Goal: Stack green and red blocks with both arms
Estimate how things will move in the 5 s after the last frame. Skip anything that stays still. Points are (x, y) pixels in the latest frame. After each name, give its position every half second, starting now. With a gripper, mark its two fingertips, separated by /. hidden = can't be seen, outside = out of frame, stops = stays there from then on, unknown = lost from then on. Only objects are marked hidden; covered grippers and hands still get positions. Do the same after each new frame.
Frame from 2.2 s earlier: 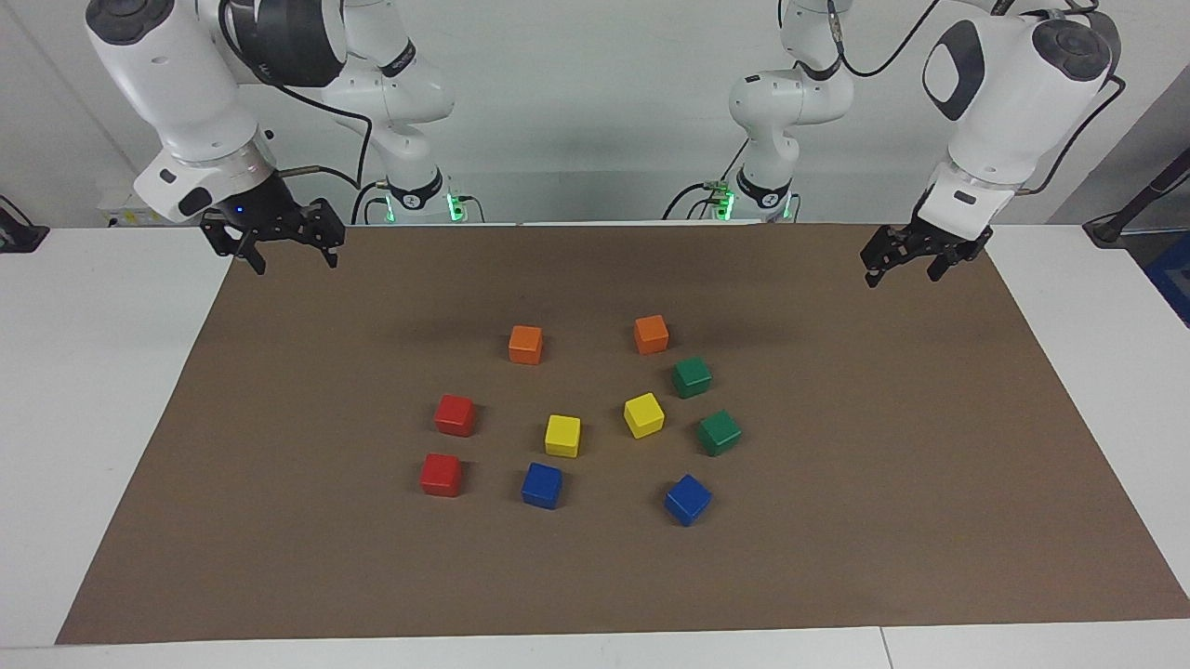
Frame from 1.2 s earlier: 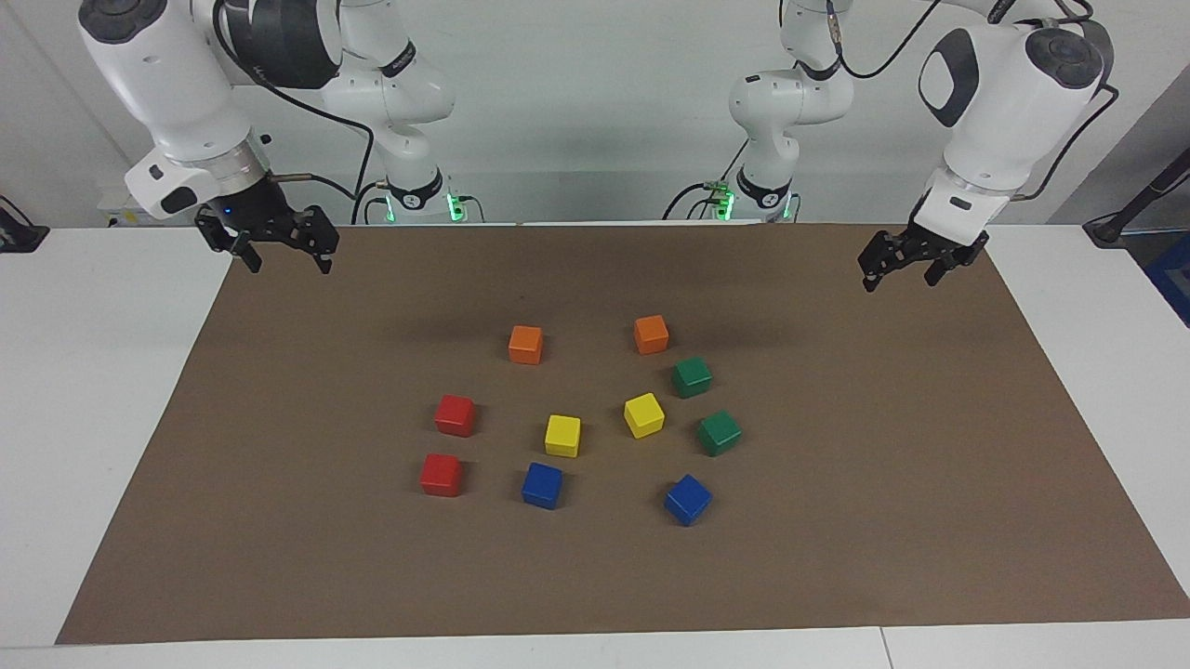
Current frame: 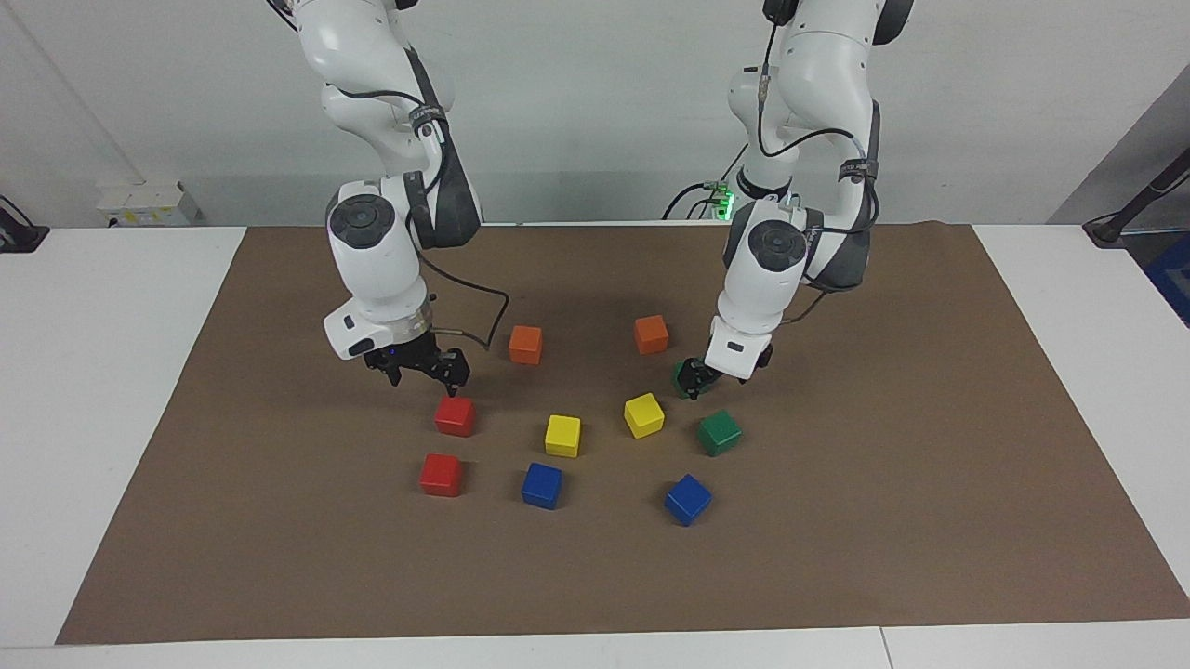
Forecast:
red cube: (456, 414) (456, 414) (455, 415) (454, 416) (455, 416) (385, 411) (326, 410) (315, 417) stops
green cube: (692, 377) (692, 377) (694, 376) (698, 375) (837, 377) (857, 384) stops
robot's left gripper: (694, 397)/(739, 381) (684, 397)/(728, 383) (670, 395)/(712, 379) (685, 387)/(709, 375) (826, 384)/(852, 380) (845, 396)/(872, 395) (843, 397)/(872, 396) (817, 413)/(862, 397) (732, 445)/(770, 417) (714, 453)/(753, 427) (706, 455)/(736, 432)
robot's right gripper: (399, 383)/(451, 393) (420, 402)/(470, 412) (426, 412)/(476, 422) (429, 416)/(477, 427) (445, 418)/(473, 424) (401, 416)/(431, 419) (306, 410)/(337, 412) (305, 421)/(335, 423) (293, 414)/(345, 415) (317, 394)/(375, 399) (386, 437)/(441, 448)

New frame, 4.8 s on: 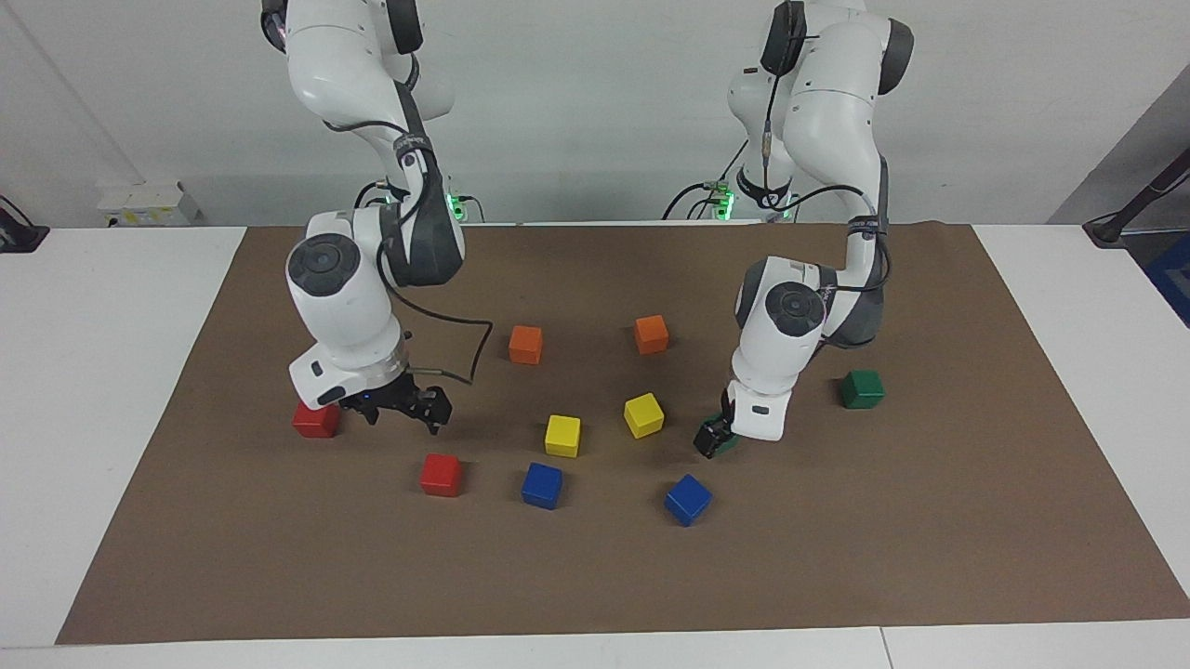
red cube: (441, 474) (441, 474) (441, 476) (442, 477) (426, 468) (325, 406) (302, 401) stops
green cube: (718, 433) (720, 429) (832, 368) (890, 348) (879, 362) (873, 369) stops
robot's left gripper: (710, 456)/(748, 430) (715, 443)/(736, 426) (816, 379)/(844, 368) (871, 358)/(900, 356) (861, 372)/(890, 371) (857, 378)/(885, 377) (855, 380)/(885, 379) (854, 360)/(904, 359) (867, 320)/(920, 318) (872, 272)/(927, 270) (868, 281)/(925, 281)
robot's right gripper: (375, 417)/(431, 427) (407, 463)/(462, 473) (413, 485)/(467, 494) (430, 484)/(464, 490) (422, 478)/(453, 481) (311, 406)/(342, 408) (292, 409)/(323, 410) (292, 414)/(323, 415) (285, 411)/(329, 413) (274, 393)/(330, 394) (256, 293)/(321, 290)

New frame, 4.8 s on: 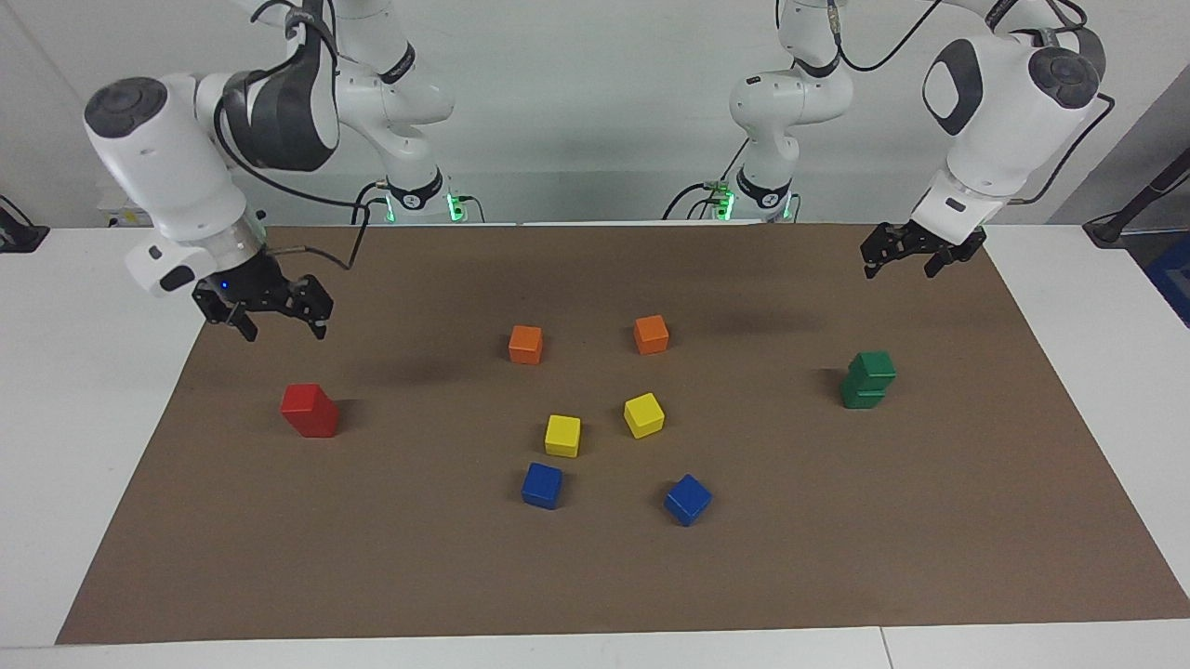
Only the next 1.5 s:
robot's right gripper: (256, 334)/(320, 332) (259, 269)/(324, 266) stops

